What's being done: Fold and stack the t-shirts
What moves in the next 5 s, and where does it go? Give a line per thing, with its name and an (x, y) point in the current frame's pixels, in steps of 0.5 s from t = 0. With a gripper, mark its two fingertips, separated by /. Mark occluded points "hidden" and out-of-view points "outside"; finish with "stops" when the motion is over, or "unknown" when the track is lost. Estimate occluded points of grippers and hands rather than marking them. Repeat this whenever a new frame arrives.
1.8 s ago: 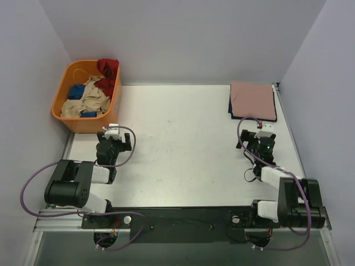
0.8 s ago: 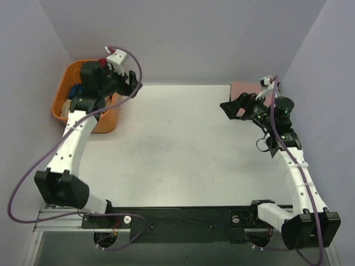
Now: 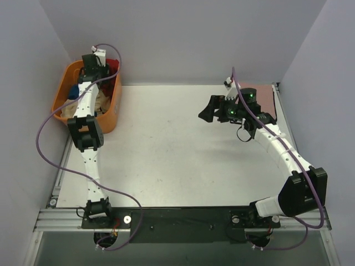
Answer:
red t-shirt: (108, 76) (108, 76) (102, 67) (106, 63) (128, 92) (146, 115) (154, 120) (158, 125) (169, 126) (180, 120) (186, 127)
beige t-shirt: (88, 101) (88, 101) (88, 99) (95, 103) (102, 115) (107, 122) (109, 124) (110, 124) (90, 101) (82, 102) (83, 107)
robot's left gripper: (96, 77)/(105, 79) (101, 82)/(101, 82) (90, 50)/(90, 50) outside (115, 22)/(115, 22) (134, 53)/(138, 57) (129, 122)/(137, 136) (130, 119)/(130, 119) (51, 50)/(51, 50) (53, 56)/(53, 56) (83, 65)/(95, 74)
robot's right gripper: (199, 115)/(214, 113) (198, 113)/(214, 112) (195, 115)/(211, 113) (188, 105)/(203, 99) (146, 100)/(159, 87) (136, 95)/(137, 94) (163, 95)/(165, 95) (163, 102)/(165, 102) (196, 98)/(198, 98) (185, 93)/(186, 92) (191, 68)/(193, 68)

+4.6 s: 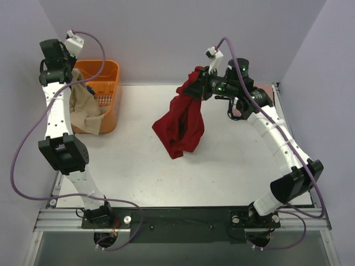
red t-shirt: (182, 117) (187, 131) (192, 144) (195, 152) (195, 150) (183, 143) (126, 118) (140, 120) (158, 134) (165, 139) (173, 130)
robot's left gripper: (62, 64)/(62, 64) (91, 64)/(103, 73) (136, 111)/(142, 119) (158, 153)/(161, 161) (162, 163)/(163, 166) (142, 104)/(142, 104) (72, 22)/(72, 22) (165, 70)/(165, 70) (168, 89)/(178, 98) (133, 165)/(134, 179) (130, 172)/(130, 172)
robot's right gripper: (183, 91)/(184, 90) (194, 65)/(198, 65) (208, 125)/(228, 124) (188, 197)/(196, 180) (185, 205)/(189, 190) (166, 173)/(167, 171) (152, 125)/(153, 123) (192, 137)/(193, 138) (212, 140)/(213, 141) (221, 137)/(222, 138) (223, 134)/(224, 135)

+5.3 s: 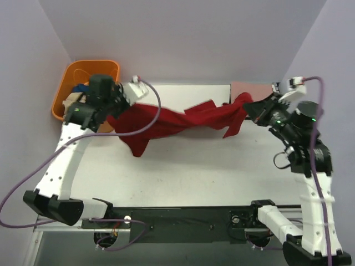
red t-shirt: (175, 120) (219, 135) (188, 142) (186, 92) (184, 115) (183, 130) stops
robot's left gripper: (124, 105)/(124, 105) (89, 83)/(89, 83) (110, 88)/(110, 88) (118, 76)/(118, 76) (132, 128)/(135, 138) (130, 160)/(130, 166) (134, 158)/(135, 166) (133, 162)/(133, 162) (129, 160)/(129, 160) (136, 139)/(137, 142) (134, 141)/(134, 143)
robot's right gripper: (244, 104)/(246, 104) (290, 107)/(293, 107) (266, 85)/(268, 85) (252, 68)/(253, 69) (228, 129)/(229, 130) (225, 129)/(227, 130) (225, 130)/(226, 131) (226, 129)/(227, 131) (229, 131)/(230, 132) (224, 131)/(226, 132) (224, 132)/(225, 133)

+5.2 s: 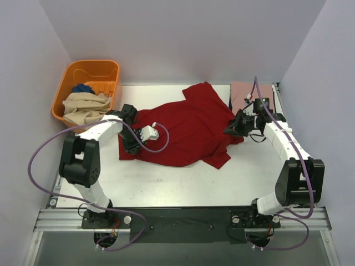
red t-shirt: (182, 130) (182, 130) (181, 125) (177, 104) (177, 75) (186, 114) (177, 147) (176, 148) (176, 148) (177, 149) (177, 151)
robot's left gripper: (134, 150)/(135, 154) (134, 154)/(134, 154) (120, 131)/(120, 131) (97, 73)/(97, 73) (82, 31)/(82, 31) (97, 107)/(97, 107) (109, 172)/(109, 172) (112, 172)/(112, 172) (114, 173)/(114, 173) (113, 174)/(113, 174) (111, 176)/(111, 176)
robot's right gripper: (224, 132)/(225, 133) (224, 134)/(226, 134) (231, 136)/(233, 137) (234, 87)/(235, 88) (256, 29)/(256, 30) (238, 124)/(239, 125) (230, 161)/(236, 167) (235, 168)/(250, 174) (232, 185)/(244, 192) (233, 186)/(235, 188) (232, 196)/(233, 198)

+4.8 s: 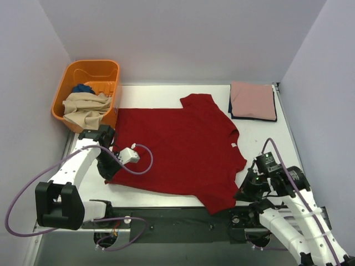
red t-shirt: (177, 152) (177, 149) (177, 143) (177, 140) (177, 139) (177, 139) (177, 139) (177, 141) (177, 149) (177, 153) (177, 154)
robot's left gripper: (111, 180)/(111, 180) (112, 167)/(112, 167) (114, 152)/(114, 152) (111, 148)/(111, 148) (112, 148)/(112, 148) (113, 134)/(118, 140) (116, 164)/(118, 175) (115, 163)/(115, 163) (108, 182)/(108, 182) (121, 142)/(123, 153) (205, 172)/(204, 177)
robot's right gripper: (233, 197)/(235, 198) (232, 175)/(234, 176) (226, 142)/(227, 142) (224, 134)/(225, 134) (219, 135)/(221, 135) (224, 127)/(241, 132) (230, 166)/(244, 174) (238, 172)/(239, 173) (241, 178)/(243, 180) (240, 176)/(252, 186) (243, 166)/(244, 168)

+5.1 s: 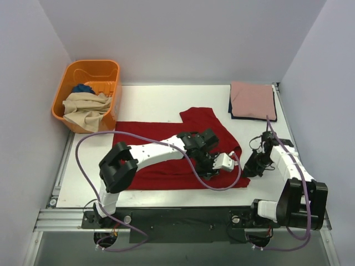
robot's left gripper: (211, 174)/(209, 180) (214, 175)/(213, 181) (212, 174)/(212, 174) (199, 153)/(199, 153) (192, 150)/(192, 150) (185, 147)/(187, 150) (167, 124)/(172, 131) (142, 115)/(146, 122) (136, 116)/(139, 123) (132, 115)/(135, 122) (133, 115)/(133, 123)
robot's right gripper: (241, 175)/(242, 177) (239, 181)/(241, 182) (239, 180)/(241, 182) (239, 180)/(240, 182) (239, 180)/(240, 182) (238, 180)/(240, 182) (236, 131)/(246, 139) (215, 97)/(223, 103) (207, 103)/(212, 107) (206, 109)/(207, 110) (215, 93)/(216, 94)

